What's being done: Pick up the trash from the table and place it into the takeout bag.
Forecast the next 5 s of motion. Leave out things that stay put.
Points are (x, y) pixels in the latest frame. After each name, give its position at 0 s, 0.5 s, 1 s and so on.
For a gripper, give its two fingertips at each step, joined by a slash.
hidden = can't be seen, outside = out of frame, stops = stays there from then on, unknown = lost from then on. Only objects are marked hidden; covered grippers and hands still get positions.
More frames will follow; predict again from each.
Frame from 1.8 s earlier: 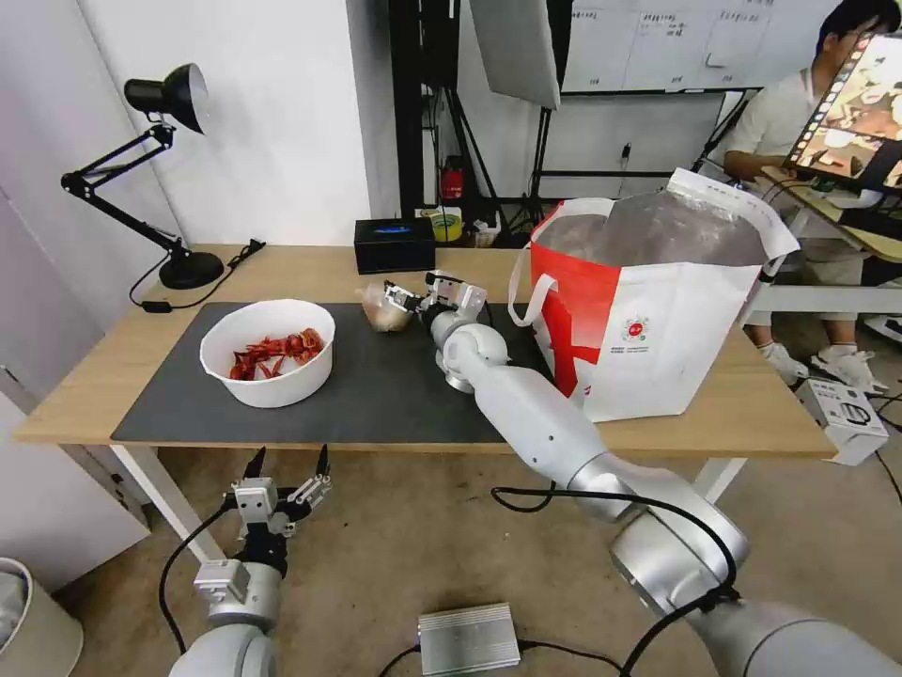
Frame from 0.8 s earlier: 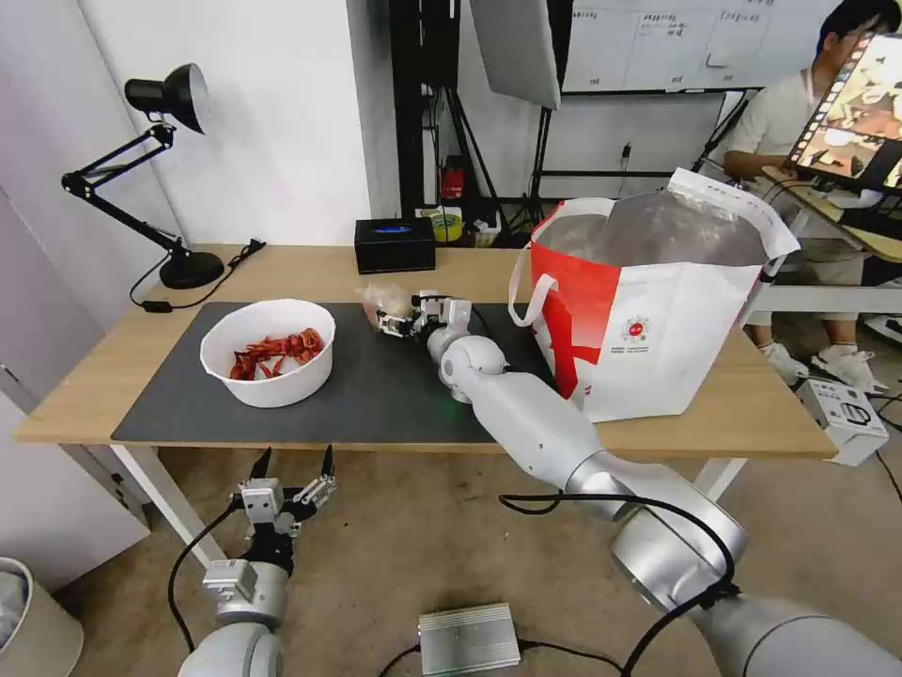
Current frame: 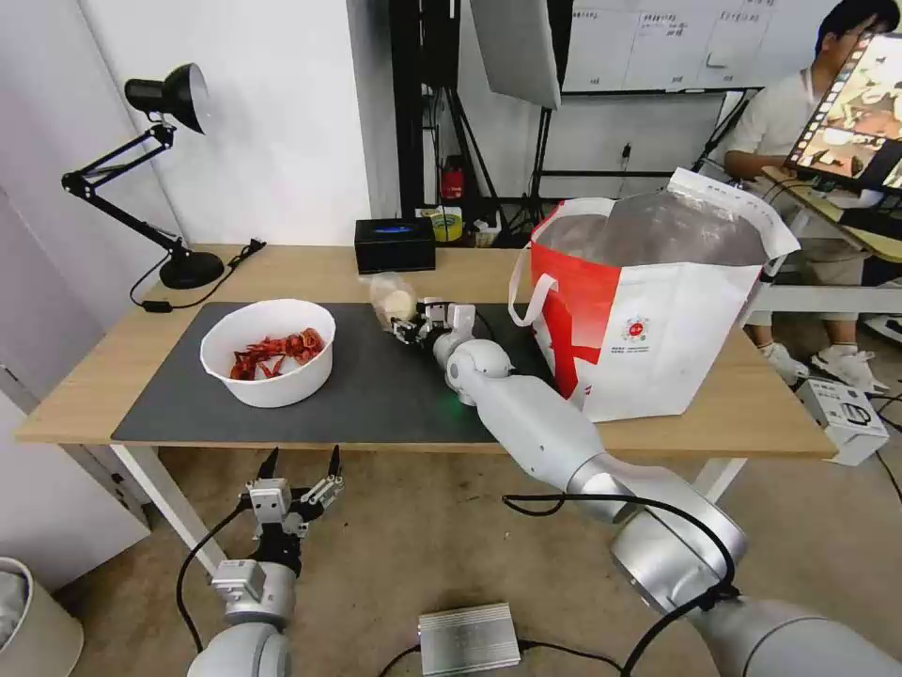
clear plastic bag with bun: (393, 302) (397, 302) (406, 300) (403, 302) (417, 288) (433, 275) (479, 259) (561, 214) (656, 156) (701, 151) (693, 214)
left gripper: (278, 447)/(337, 444) (280, 446)/(340, 443) (280, 441)/(340, 440) (275, 439)/(334, 437) (276, 436)/(335, 434) (276, 433)/(337, 433) (278, 435)/(338, 435) (281, 437)/(340, 438) (286, 436)/(344, 438) stops
right gripper: (390, 320)/(416, 302) (399, 319)/(419, 303) (402, 316)/(413, 306) (395, 306)/(393, 286) (413, 281)/(409, 264) (433, 259)/(427, 245) (485, 237)/(478, 223) (574, 178)/(567, 163) (679, 110)/(675, 94) (725, 109)/(724, 95) (707, 180)/(703, 168)

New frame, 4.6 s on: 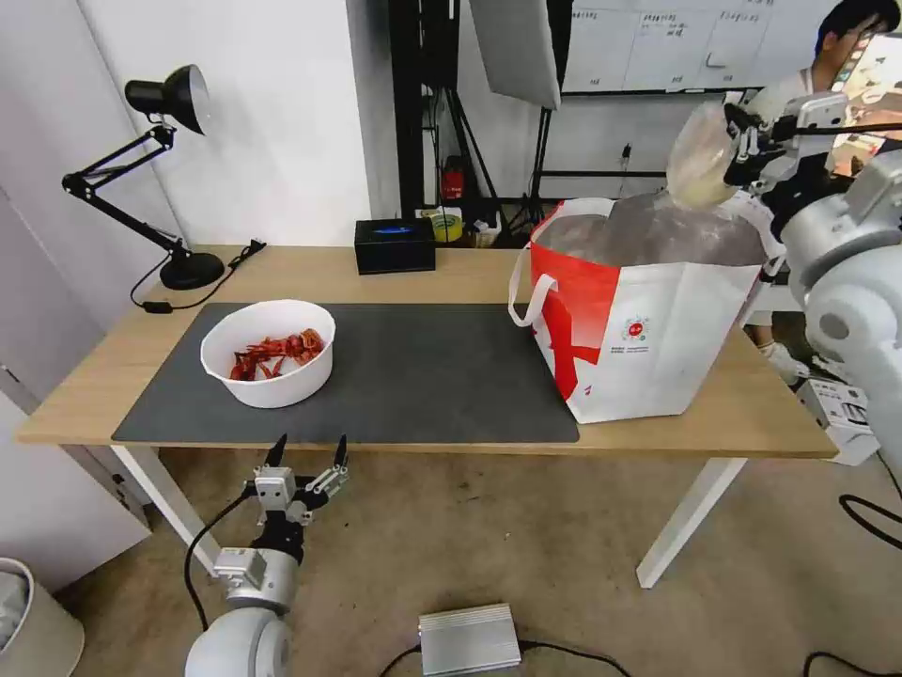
clear plastic bag with bun: (705, 157) (691, 228) (683, 249) hidden hidden hidden hidden hidden hidden hidden hidden
left gripper: (286, 433)/(344, 434) (290, 432)/(348, 433) (292, 434)/(350, 435) (294, 435)/(351, 436) (295, 436)/(352, 437) (296, 437)/(352, 437) (297, 436)/(354, 437) (298, 434)/(355, 436) (299, 431)/(357, 434) (299, 423)/(357, 425) (296, 418)/(354, 419)
right gripper: (727, 116)/(726, 103) (702, 196)/(698, 185) (670, 194)/(706, 187) (646, 191)/(700, 188) (628, 187)/(686, 188) (610, 183)/(671, 189) (592, 276)/(655, 277) (573, 368)/(640, 364) (557, 441)/(627, 435) (553, 441)/(626, 436) (549, 447)/(622, 440)

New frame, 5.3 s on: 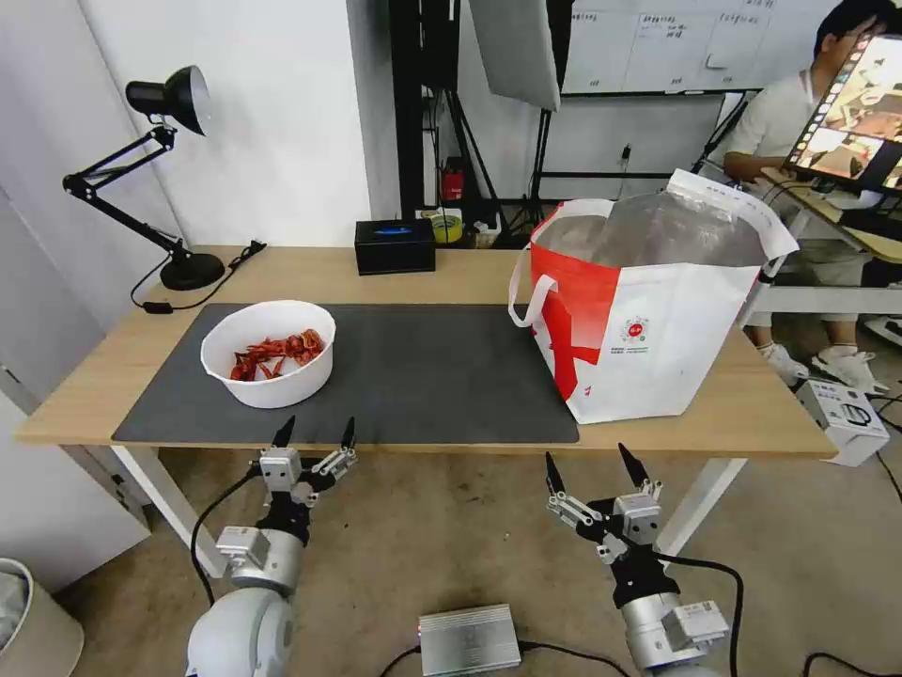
white bowl of crayfish shells: (268, 353) (268, 353) (268, 353) (268, 353) (268, 353) (268, 353) (265, 351) (261, 349) (271, 352) (286, 358) (343, 353)
left gripper: (295, 415)/(352, 416) (239, 351)/(302, 349) (202, 287)/(264, 303) (204, 285)/(255, 304) (215, 299)/(252, 317) (225, 312)/(249, 329) (224, 331)/(244, 336) (223, 350)/(238, 344) (227, 350)/(239, 341) (238, 342)/(248, 335) (292, 328)/(301, 322)

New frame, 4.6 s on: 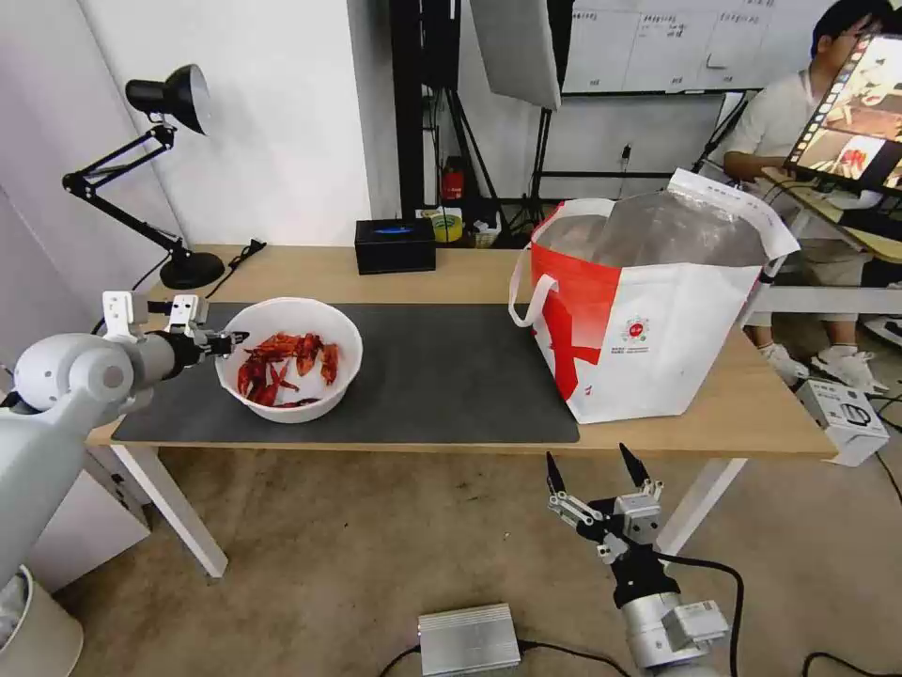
white bowl of crayfish shells: (289, 360) (357, 352) (425, 344) (516, 324) (616, 298) (690, 237) (711, 189) (682, 179) (642, 202) (638, 222) hidden
left gripper: (241, 340)/(249, 334) (305, 325)/(314, 320) (369, 310)/(379, 305) (451, 285)/(461, 278) (539, 253)/(549, 246) (601, 202)/(611, 195) (623, 164)/(631, 155) (608, 161)/(615, 154) (584, 190)/(591, 183) (585, 213)/(592, 206) (580, 201)/(608, 208)

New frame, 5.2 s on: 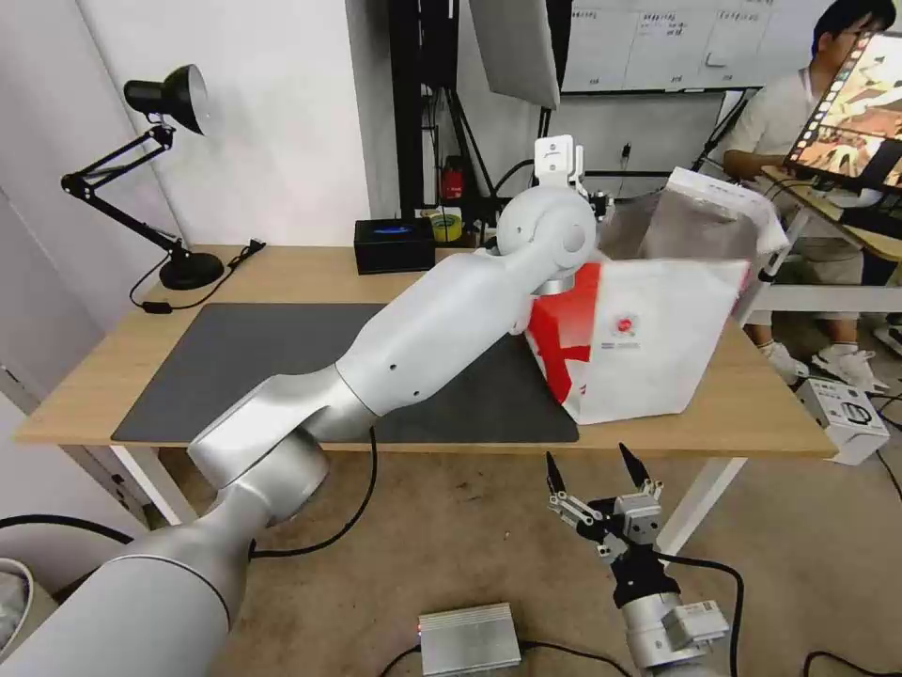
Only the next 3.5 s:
left gripper: (575, 190)/(617, 206) (540, 173)/(599, 186) (436, 201)/(498, 215) (320, 272)/(378, 285) (291, 320)/(351, 326) (277, 368)/(338, 375) (276, 395)/(337, 405) (270, 409)/(330, 418)

